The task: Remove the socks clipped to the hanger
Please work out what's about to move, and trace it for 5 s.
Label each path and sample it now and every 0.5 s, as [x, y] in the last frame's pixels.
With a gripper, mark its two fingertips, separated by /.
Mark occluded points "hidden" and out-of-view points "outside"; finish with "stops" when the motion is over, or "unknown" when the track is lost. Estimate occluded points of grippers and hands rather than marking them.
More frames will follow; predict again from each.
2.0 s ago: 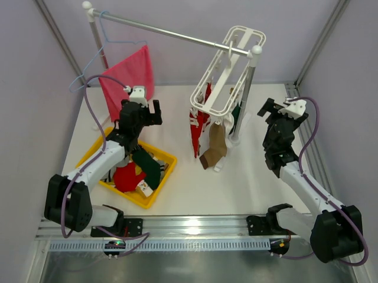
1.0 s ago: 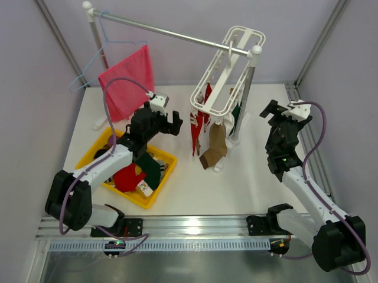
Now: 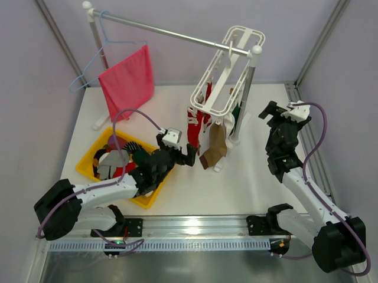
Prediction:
red patterned sock: [194, 127] [197, 129] [195, 124] [194, 126] [193, 127] [192, 128] [188, 129] [188, 133] [188, 135] [189, 139] [188, 147]
robot's left gripper: [177, 140]/[196, 147] [180, 135]/[200, 139] [189, 135]/[193, 135] [187, 131]/[187, 131] [183, 135]/[183, 135] [181, 135]/[182, 135] [178, 134]/[178, 134] [180, 138]/[180, 138] [181, 140]/[181, 140] [183, 142]/[183, 142] [183, 143]/[183, 143]
robot's right gripper: [271, 102]/[294, 112] [273, 102]/[296, 112] [272, 103]/[295, 112] [251, 101]/[277, 104] [206, 113]/[233, 104] [189, 116]/[215, 106] [180, 122]/[204, 113] [181, 122]/[205, 116] [185, 117]/[209, 113] [198, 114]/[203, 113] [199, 112]/[203, 111]

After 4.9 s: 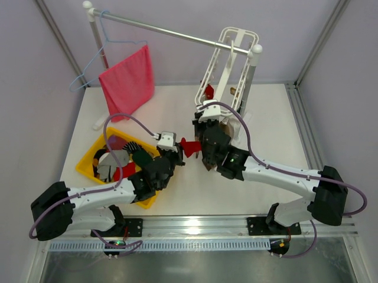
red patterned sock: [188, 147] [188, 147] [151, 137] [126, 139] stops
white clip hanger: [227, 71] [229, 70] [230, 67] [230, 65] [231, 64] [231, 65] [229, 72] stops
robot's left gripper: [183, 142]/[183, 142] [182, 143]/[182, 143] [146, 135]/[146, 135] [112, 142]/[112, 142] [108, 153]/[123, 141] [104, 154]/[120, 140] [122, 145]/[142, 137] [153, 132]/[174, 131] [183, 131]/[202, 137] [195, 133]/[212, 142] [205, 132]/[220, 141]
robot's right gripper: [199, 112]/[204, 111] [191, 113]/[205, 111] [186, 117]/[210, 110] [189, 117]/[214, 109] [192, 115]/[216, 108] [188, 117]/[212, 109] [164, 135]/[184, 120] [184, 137]/[202, 114] [228, 104]/[256, 99] [264, 100]/[292, 103] [262, 100]/[290, 104]

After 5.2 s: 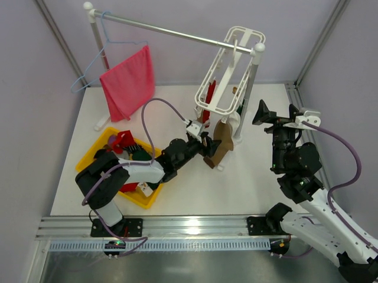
brown sock with dark toe: [220, 144] [218, 143] [208, 138] [204, 137] [202, 143] [203, 142] [203, 142] [203, 144] [202, 149] [189, 153] [162, 146]
robot's left gripper: [209, 133]/[221, 140] [216, 135]/[216, 135] [205, 134]/[205, 134] [196, 136]/[196, 136] [197, 143]/[197, 143] [196, 143]/[197, 143] [197, 144]/[197, 144] [197, 144]/[197, 145] [198, 146]/[199, 146] [192, 145]/[192, 145] [149, 133]/[149, 133]
robot's right gripper: [261, 100]/[289, 103] [258, 100]/[286, 104] [258, 101]/[285, 104] [240, 110]/[266, 104] [218, 131]/[238, 112] [212, 134]/[230, 114] [210, 131]/[228, 112] [215, 122]/[230, 109] [222, 116]/[223, 115] [213, 124]/[230, 109] [213, 124]/[231, 108]

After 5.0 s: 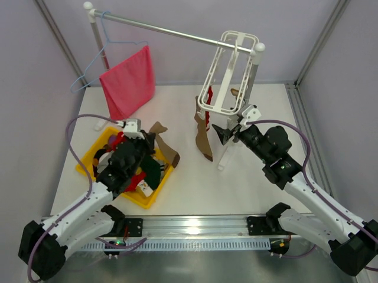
brown sock with dark toe: [163, 145] [155, 155] [151, 161] [149, 162] stops
robot's left gripper: [154, 133]/[154, 133] [141, 147]/[141, 147] [139, 154]/[139, 154] [125, 160]/[143, 153] [111, 152]/[131, 143] [148, 133]/[170, 133] [190, 134]/[210, 141] [216, 132]/[234, 141] [225, 131]/[238, 137] [232, 134]/[232, 134] [233, 136]/[233, 136]
robot's right gripper: [213, 124]/[231, 108] [213, 123]/[231, 108] [213, 124]/[231, 108] [213, 124]/[231, 108] [215, 122]/[233, 107] [226, 116]/[249, 102] [241, 112]/[267, 104] [251, 109]/[279, 105] [252, 110]/[280, 106] [239, 111]/[265, 106] [232, 113]/[256, 106]

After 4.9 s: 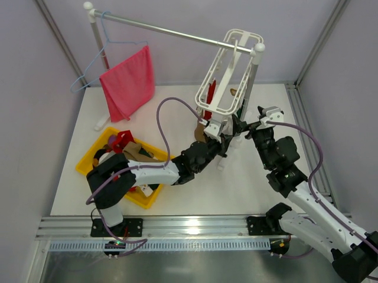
white sock: [230, 131] [232, 133] [231, 134] [230, 135] [208, 139] [170, 145] [146, 149] [132, 153] [128, 157] [125, 158] [122, 161]
brown sock: [201, 127] [201, 127] [202, 127] [201, 125] [197, 119] [197, 124] [198, 121] [200, 123] [201, 128] [201, 131] [204, 127]
robot's left gripper: [232, 136]/[232, 136] [235, 138]/[235, 138] [236, 139]/[236, 139] [235, 139]/[235, 139] [213, 136]/[213, 136] [167, 139]/[167, 139] [130, 145]/[131, 145] [116, 155]/[116, 155] [110, 160]/[115, 157] [106, 161]/[125, 148] [124, 132]/[144, 124]
robot's right gripper: [233, 113]/[258, 106] [228, 109]/[251, 102] [237, 102]/[241, 101] [238, 102]/[242, 100] [237, 103]/[259, 99] [242, 104]/[267, 102] [240, 104]/[265, 102] [239, 104]/[264, 102] [239, 104]/[264, 102] [240, 104]/[265, 102] [248, 102]/[275, 103]

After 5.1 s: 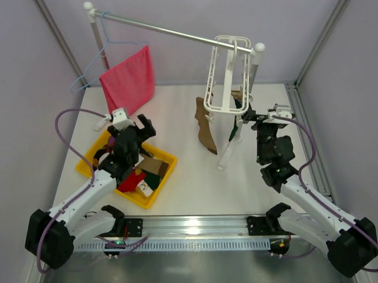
brown sock: [204, 127] [205, 128] [203, 124] [203, 127] [200, 126] [197, 125] [196, 132] [195, 140] [204, 150] [204, 146] [207, 144]
robot's left gripper: [129, 128]/[149, 120] [180, 123]/[199, 125] [192, 124]/[211, 127] [192, 122]/[211, 124] [193, 120]/[207, 122] [197, 119]/[197, 119] [187, 124]/[187, 124] [199, 137]/[199, 137] [209, 154]/[209, 155] [207, 154]/[207, 154] [213, 151]/[213, 151]
robot's right gripper: [250, 101]/[276, 103] [262, 101]/[287, 108] [263, 102]/[287, 110] [262, 102]/[286, 110] [260, 103]/[284, 110] [261, 103]/[285, 110] [257, 103]/[282, 108] [250, 107]/[274, 101] [227, 113]/[248, 101] [238, 110]/[262, 100] [241, 113]/[266, 103]

